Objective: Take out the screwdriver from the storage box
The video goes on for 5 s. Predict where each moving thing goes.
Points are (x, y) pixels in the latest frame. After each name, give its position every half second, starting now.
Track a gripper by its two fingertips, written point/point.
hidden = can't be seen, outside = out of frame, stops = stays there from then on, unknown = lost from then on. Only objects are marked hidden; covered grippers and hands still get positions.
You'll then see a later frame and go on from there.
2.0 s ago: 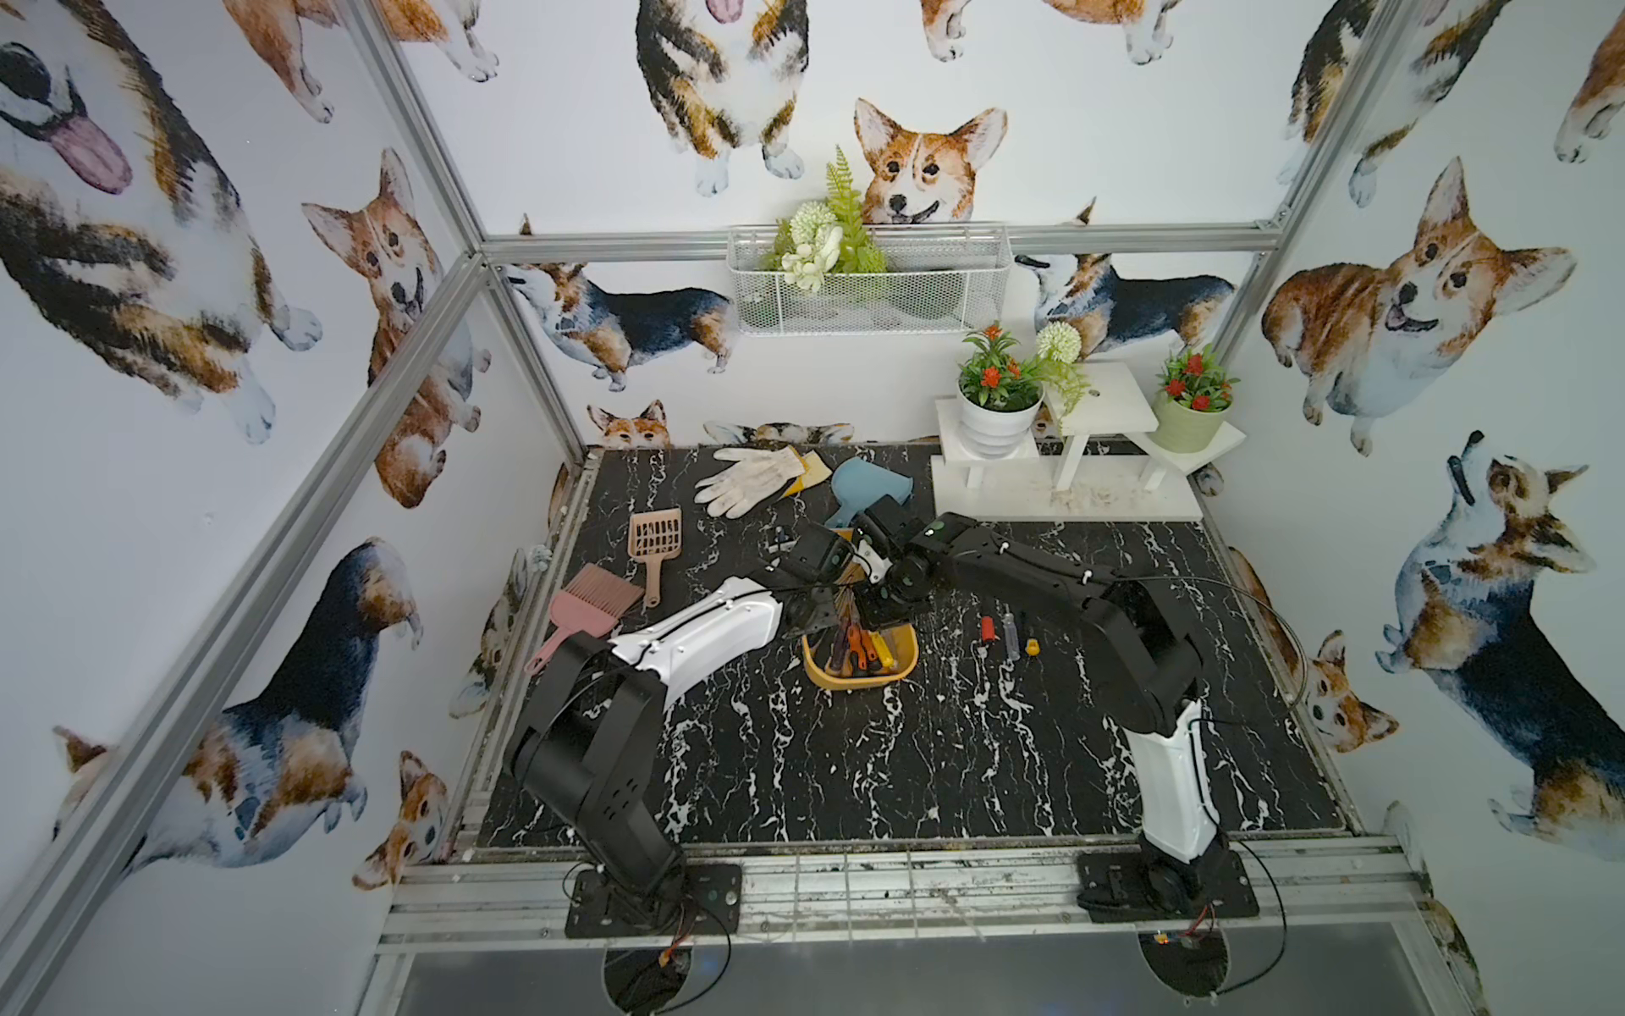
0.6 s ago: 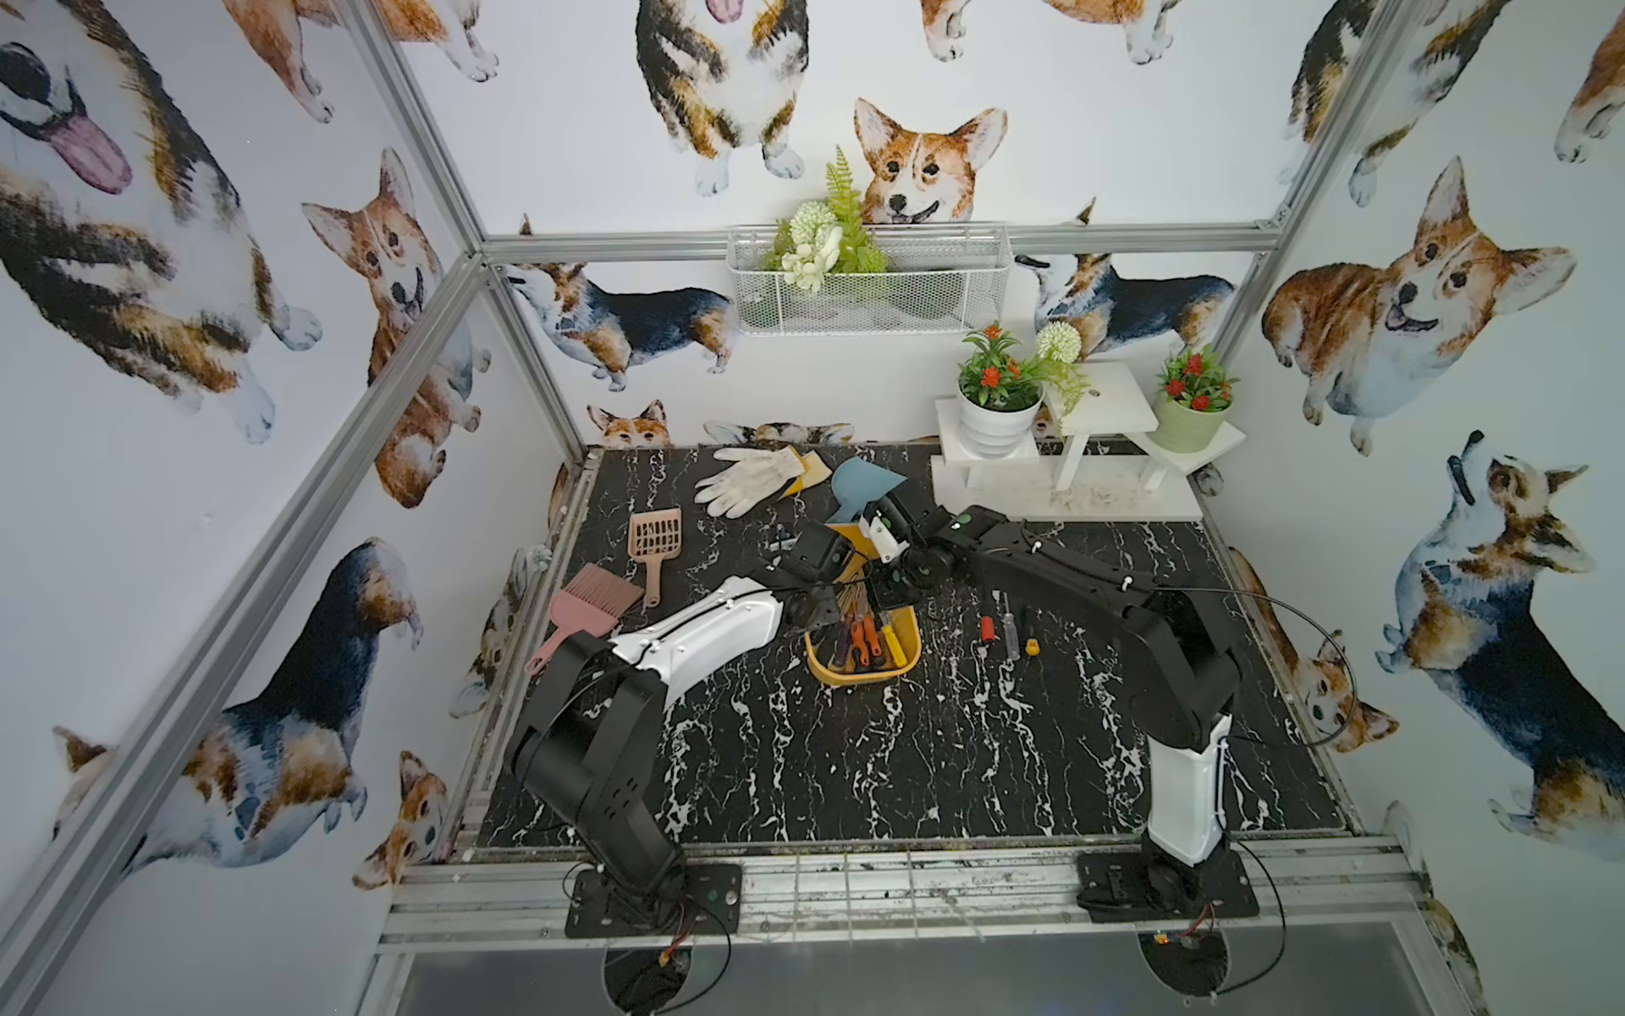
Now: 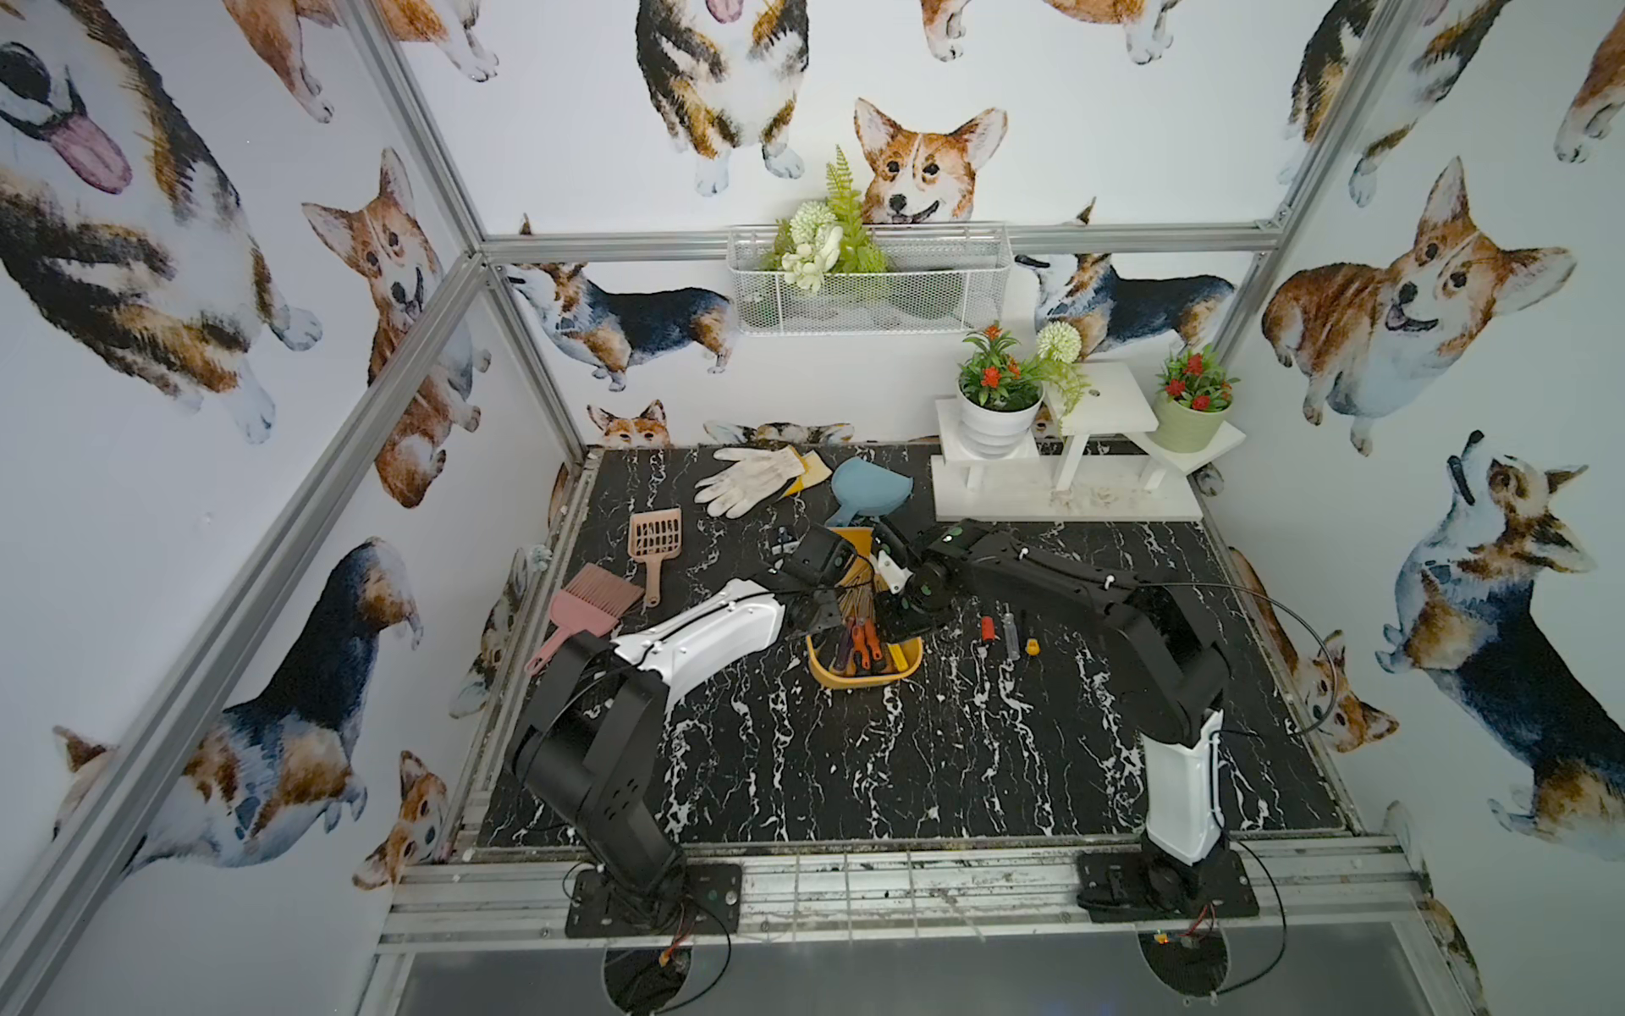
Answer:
yellow-handled screwdriver: (894, 635) (896, 635) (904, 617) (946, 599) (971, 600) (967, 617) stops
right gripper: (881, 635)/(901, 638) (886, 640)/(901, 640) (894, 622)/(906, 625) (937, 601)/(950, 603) (964, 601)/(976, 604) (960, 622)/(972, 625) (957, 625)/(980, 625) (957, 607)/(980, 610) (905, 617)/(926, 622) (886, 625)/(905, 629) (880, 633)/(899, 635)

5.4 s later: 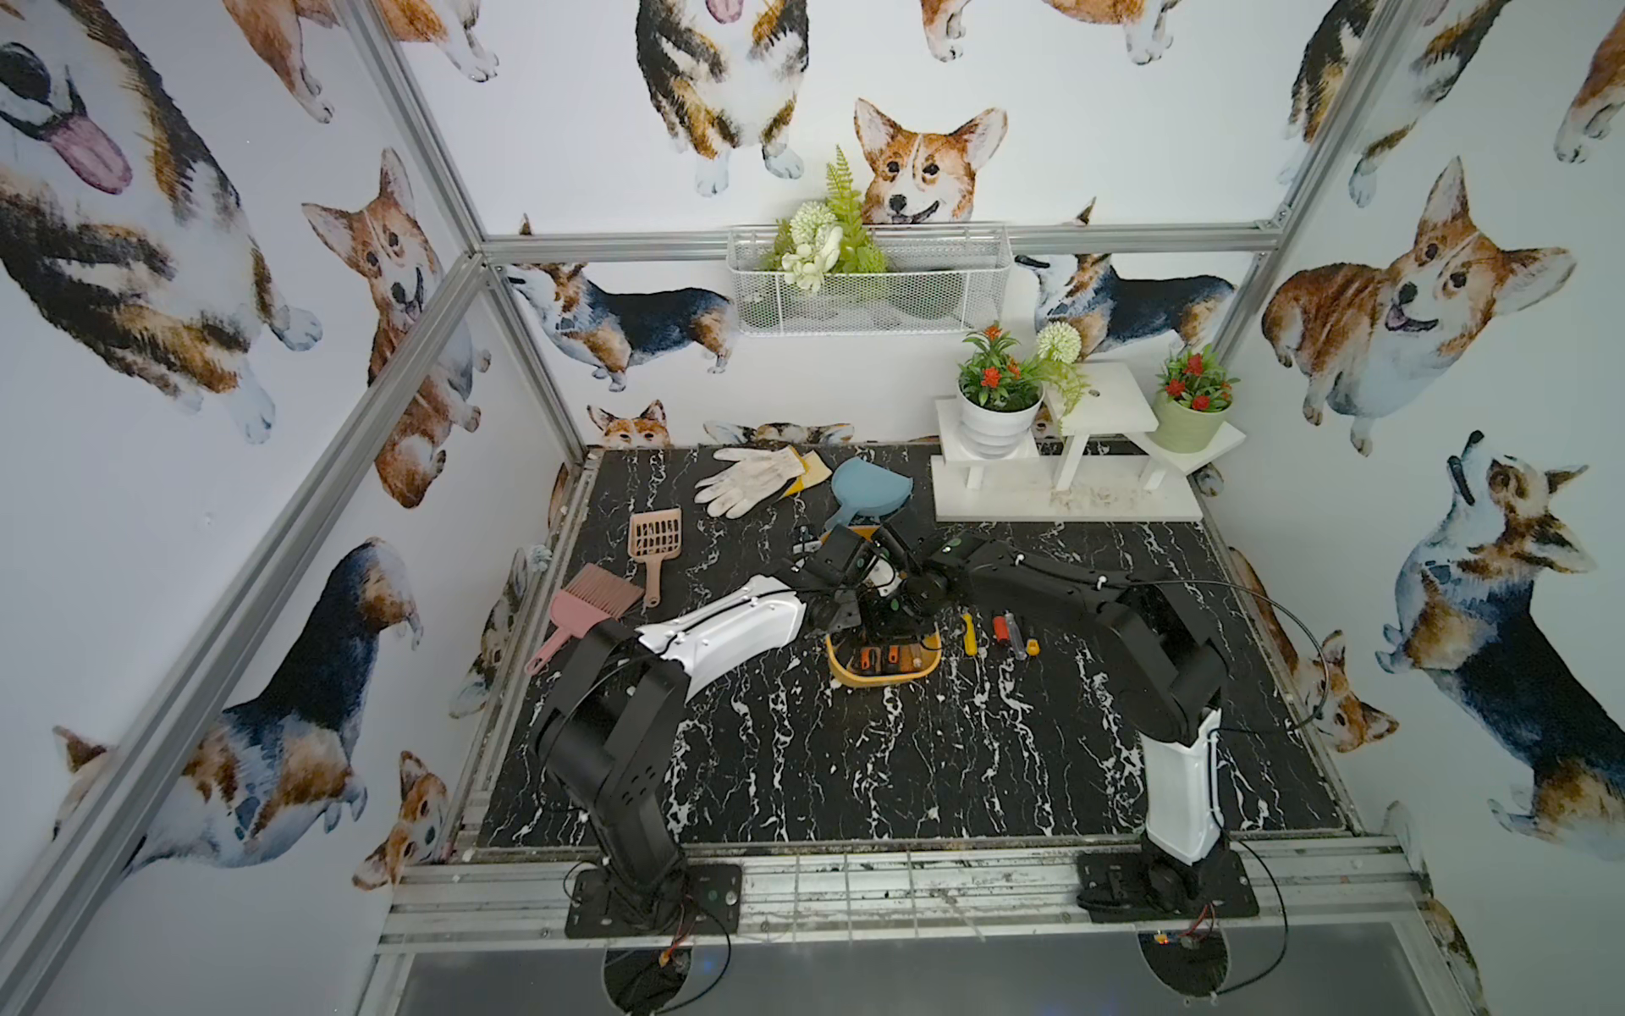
orange-handled screwdriver: (889, 635) (892, 633) (899, 623) (915, 613) (946, 602) (960, 606) (969, 613) (978, 621) stops
right gripper: (876, 640)/(894, 640) (885, 636)/(897, 636) (892, 627)/(904, 627) (910, 612)/(922, 614) (939, 597)/(951, 600) (951, 600)/(966, 603) (958, 608)/(977, 611) (966, 616)/(988, 618) (946, 620)/(968, 623) (920, 624)/(941, 628) (894, 627)/(914, 632)

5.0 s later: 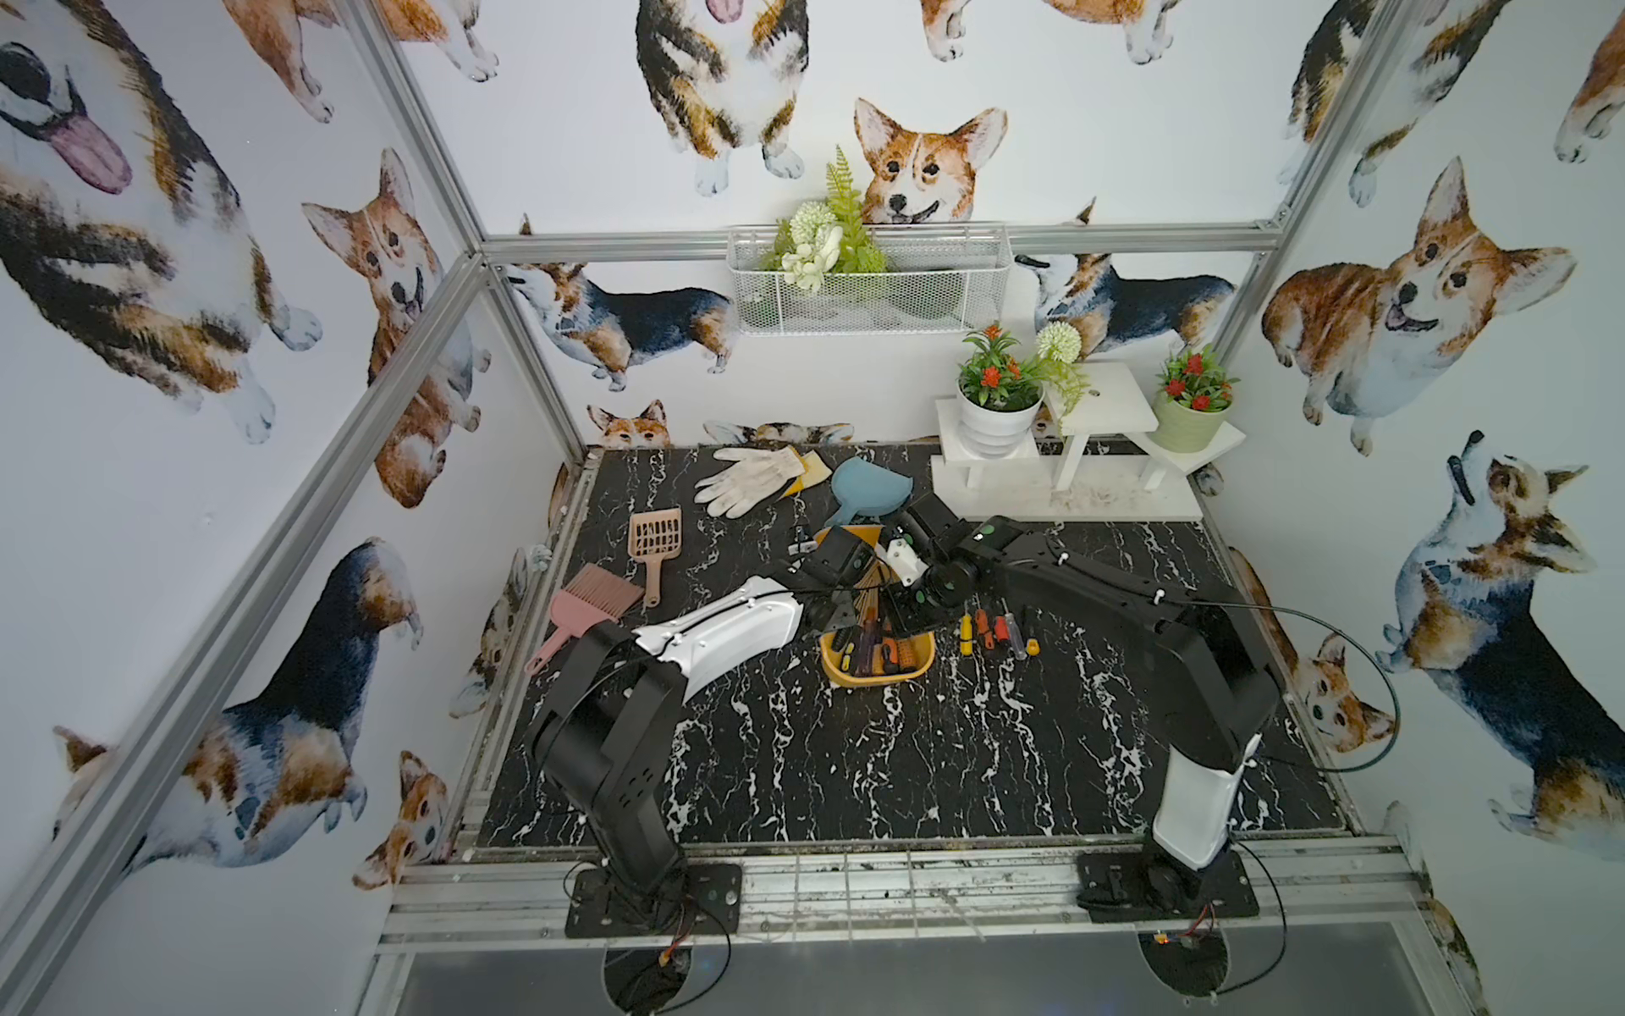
orange-handled screwdriver: (886, 630) (889, 632) (889, 635) (889, 635) (889, 635) (889, 635) (890, 634) (901, 629) (936, 615) (990, 605) (993, 620)
right gripper: (894, 627)/(914, 632) (881, 645)/(901, 648) (876, 650)/(894, 653) (882, 642)/(900, 644) (882, 640)/(899, 643) (879, 644)/(897, 647) (883, 644)/(895, 644) (893, 632)/(906, 635) (928, 614)/(941, 617) (983, 607)/(995, 610) (985, 625)/(998, 625)

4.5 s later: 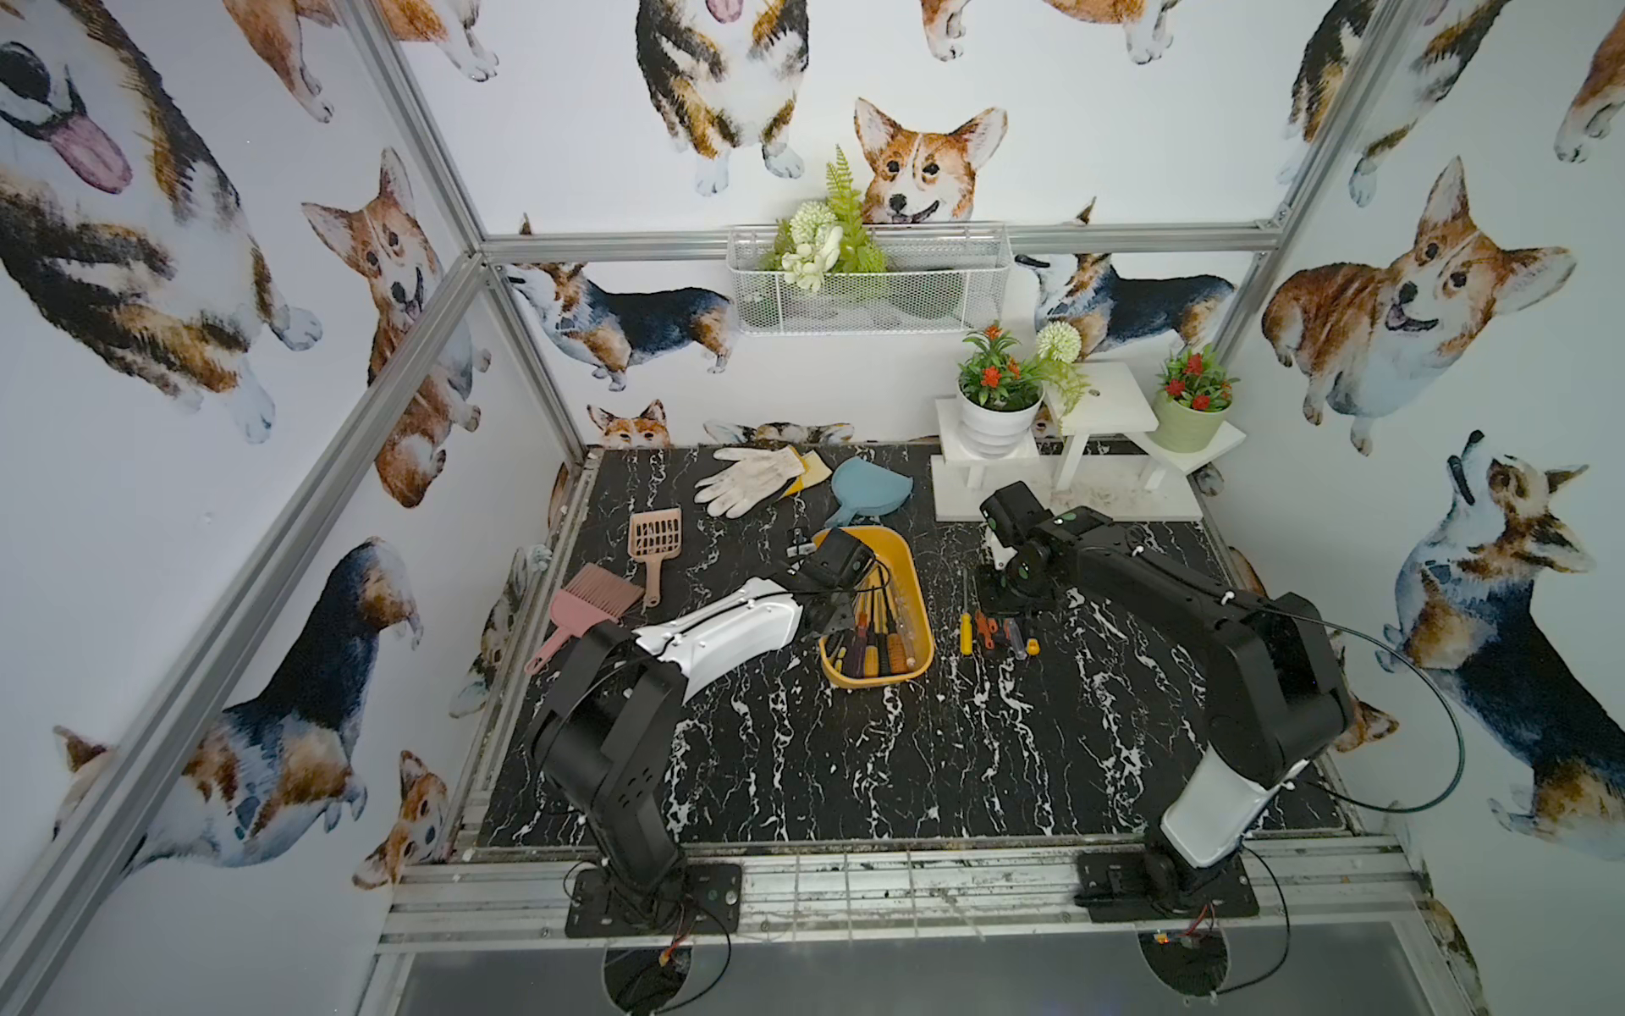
right gripper: (983, 607)/(995, 610) (985, 625)/(998, 625) (983, 625)/(1003, 625) (972, 594)/(992, 598) (931, 603)/(951, 608) (894, 628)/(915, 631) (883, 640)/(903, 642) (881, 643)/(899, 645) (887, 632)/(905, 635) (887, 618)/(904, 620) (882, 609)/(900, 613)

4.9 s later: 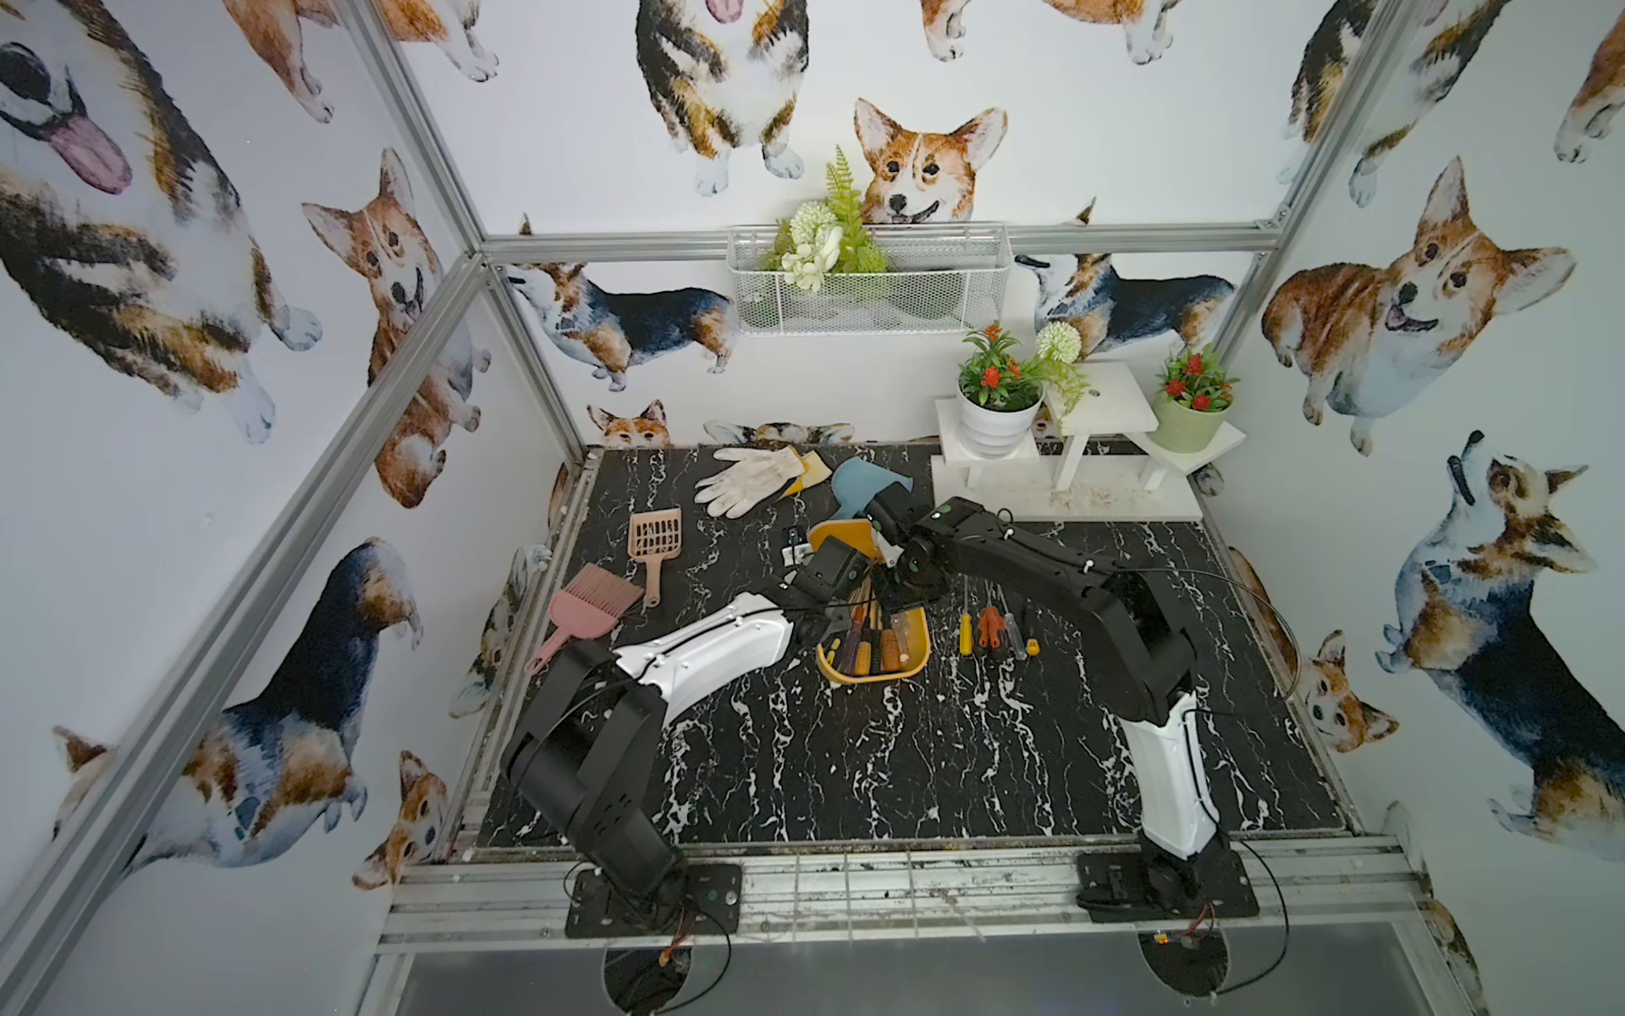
gray translucent screwdriver: (901, 627) (904, 629) (904, 630) (902, 630) (900, 629) (901, 620) (931, 605) (979, 608) (1021, 617) stops
right gripper: (881, 607)/(899, 612) (885, 616)/(903, 618) (892, 611)/(908, 614) (892, 615)/(907, 618) (891, 617)/(905, 620) (894, 612)/(906, 615) (921, 599)/(934, 602) (970, 606)/(983, 607) (1013, 616)/(1026, 616) (1011, 620)/(1026, 621) (984, 606)/(1007, 610)

